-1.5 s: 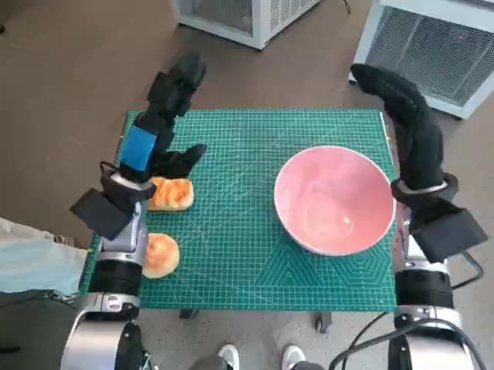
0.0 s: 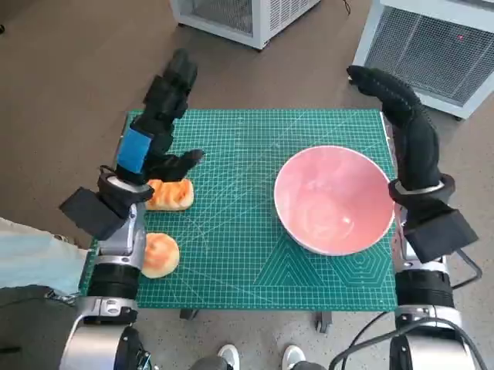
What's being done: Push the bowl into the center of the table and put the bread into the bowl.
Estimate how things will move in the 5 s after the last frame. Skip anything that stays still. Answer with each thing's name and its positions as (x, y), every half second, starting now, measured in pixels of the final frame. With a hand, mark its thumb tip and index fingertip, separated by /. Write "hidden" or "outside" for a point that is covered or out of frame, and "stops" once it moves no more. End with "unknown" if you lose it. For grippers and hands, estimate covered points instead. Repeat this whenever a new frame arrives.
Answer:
pink bowl: (334, 200) (334, 200) (334, 200) (334, 200) (334, 200) (334, 200) (334, 200) (326, 196) (310, 191) (294, 191) (277, 191)
hand on the left: (201, 153)/(192, 66) (197, 150)/(193, 68) (192, 147)/(194, 70) (188, 144)/(194, 72) (184, 145)/(193, 73) (180, 147)/(192, 75) (174, 149)/(187, 77) (163, 154)/(173, 82) (152, 160)/(158, 86) (142, 166)/(145, 91) (132, 172)/(132, 97)
hand on the right: (418, 116)/(350, 70) (440, 116)/(376, 74) (461, 117)/(401, 78) (476, 120)/(421, 86) (463, 134)/(418, 110) (450, 148)/(414, 134) (433, 158)/(403, 151) (408, 154)/(380, 149) (391, 144)/(362, 141) (375, 137)/(345, 134) (360, 129)/(329, 128)

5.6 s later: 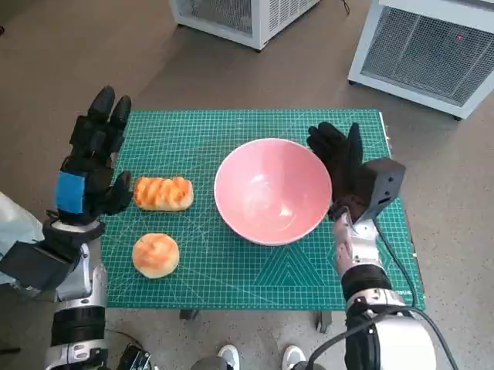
hand on the left: (127, 173)/(127, 98) (127, 171)/(127, 101) (140, 156)/(144, 86) (154, 145)/(160, 72) (173, 151)/(177, 69) (177, 159)/(182, 74) (167, 176)/(177, 102) (170, 197)/(182, 138) (172, 207)/(184, 153) (169, 209)/(181, 161) (166, 206)/(179, 164)
hand on the right: (355, 124)/(324, 123) (377, 100)/(338, 94) (399, 90)/(323, 65) (418, 94)/(333, 60) (425, 97)/(339, 62) (431, 99)/(344, 62) (433, 98)/(345, 60) (430, 97)/(344, 61) (431, 95)/(345, 60) stops

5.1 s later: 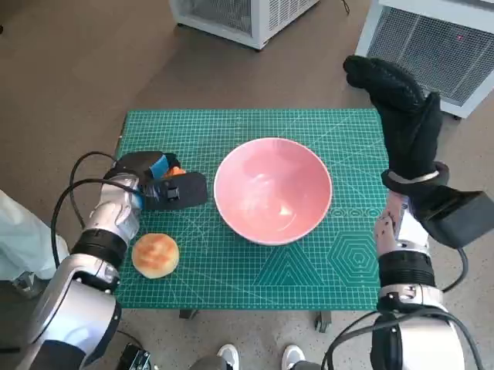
oblong ridged bread: (162, 185) (163, 175) (169, 140) (199, 121) (254, 151) (275, 175) (272, 196) (271, 205) stops
hand on the left: (165, 206)/(178, 164) (164, 195)/(178, 155) (165, 162)/(184, 118) (190, 144)/(219, 98) (243, 171)/(279, 134) (263, 193)/(301, 161) (263, 207)/(303, 169) (252, 208)/(301, 154) (198, 202)/(250, 122) (152, 212)/(197, 130) (145, 234)/(186, 162)
hand on the right: (435, 94)/(349, 59) (436, 95)/(349, 60) (434, 97)/(348, 63) (436, 98)/(349, 63) (439, 102)/(352, 66) (443, 106)/(357, 69) (448, 109)/(362, 70) (449, 110)/(364, 71) (449, 109)/(362, 72) (451, 108)/(361, 73) (453, 107)/(361, 74)

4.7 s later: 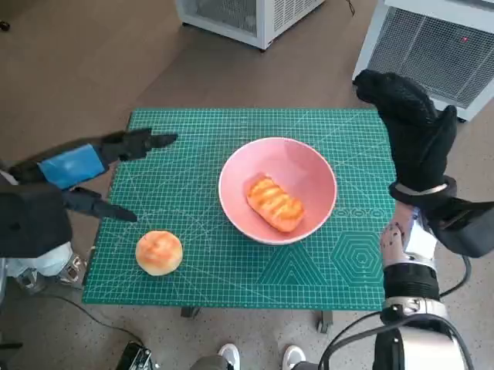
round bread bun: (156, 255) (156, 255) (156, 255) (156, 255) (156, 255) (156, 255) (156, 255) (155, 252) (160, 211) (193, 161) (228, 147)
hand on the left: (136, 218)/(177, 137) (151, 244)/(192, 178) (159, 259)/(198, 200) (156, 267)/(189, 216) (153, 273)/(182, 224) (151, 277)/(176, 231) (151, 277)/(175, 234) (151, 274)/(174, 236) (152, 234)/(179, 190) (182, 185)/(212, 140) (215, 168)/(249, 126)
hand on the right: (452, 107)/(360, 74) (455, 106)/(362, 75) (461, 108)/(368, 75) (466, 109)/(373, 74) (465, 108)/(372, 74) (465, 107)/(371, 73) (464, 106)/(370, 72) (464, 106)/(369, 72) (461, 106)/(366, 72) stops

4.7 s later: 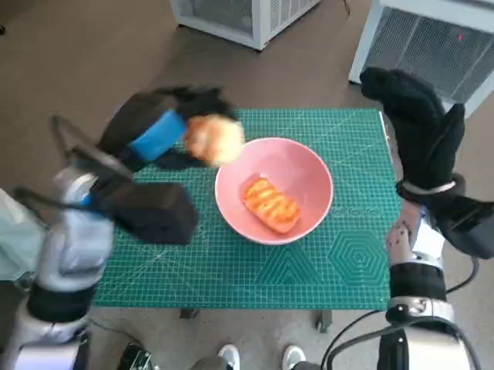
round bread bun: (214, 140) (238, 152) (261, 165) (283, 177) (289, 181) stops
hand on the left: (202, 163)/(233, 118) (224, 172)/(259, 131) (246, 181)/(284, 145) (264, 190)/(306, 152) (273, 187)/(312, 126) (265, 154)/(283, 75) (245, 119)/(241, 28) (230, 114)/(222, 19) (223, 121)/(217, 25) (218, 125)/(214, 31) (213, 129)/(210, 38)
hand on the right: (459, 105)/(365, 72) (460, 107)/(367, 73) (461, 109)/(369, 73) (463, 110)/(371, 74) (466, 111)/(374, 73) (470, 104)/(376, 66) (470, 91)/(376, 51) (458, 79)/(368, 37) (444, 78)/(356, 36) (434, 81)/(349, 40) (425, 85)/(342, 44)

